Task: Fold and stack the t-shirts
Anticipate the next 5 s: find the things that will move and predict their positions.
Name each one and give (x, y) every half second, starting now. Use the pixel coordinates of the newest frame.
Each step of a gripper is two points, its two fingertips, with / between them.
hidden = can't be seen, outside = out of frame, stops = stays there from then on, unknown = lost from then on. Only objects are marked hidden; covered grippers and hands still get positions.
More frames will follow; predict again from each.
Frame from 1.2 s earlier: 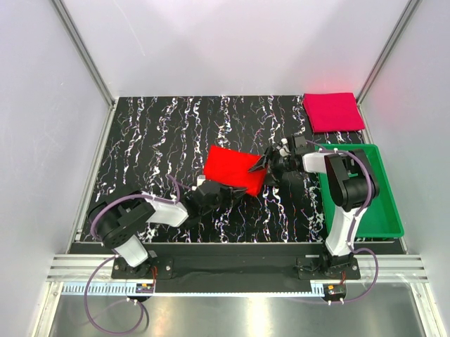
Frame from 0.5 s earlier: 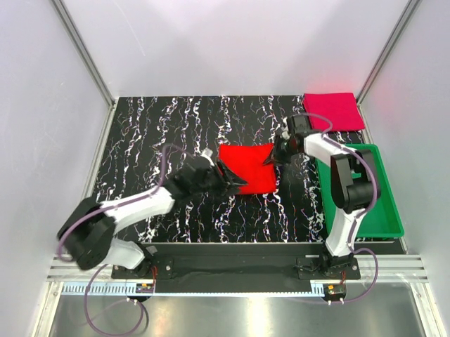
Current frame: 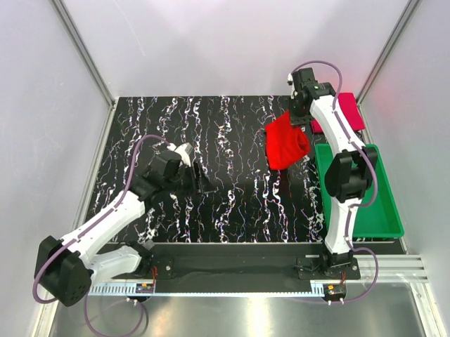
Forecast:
folded red t-shirt: (285, 141) (303, 130) (312, 116) (315, 111) (320, 107) (325, 103) (329, 105) (331, 107) (333, 109) stops
robot's left gripper: (204, 190)/(214, 188) (202, 189)/(211, 187) (202, 189)/(212, 187) (203, 191)/(212, 188) (204, 191)/(213, 188) (204, 193)/(213, 191) (205, 192)/(214, 190) (206, 191)/(215, 188) (208, 194)/(217, 191) (206, 194)/(216, 191) (200, 208)/(209, 203)
robot's right gripper: (296, 127)/(296, 127) (320, 113)/(320, 113) (321, 100)/(321, 100) (324, 98)/(324, 98) (333, 92)/(333, 92) (337, 88)/(337, 88) (341, 92)/(341, 92) (346, 95)/(346, 95) (346, 96)/(347, 96) (342, 83)/(363, 85) (256, 115)/(274, 122)

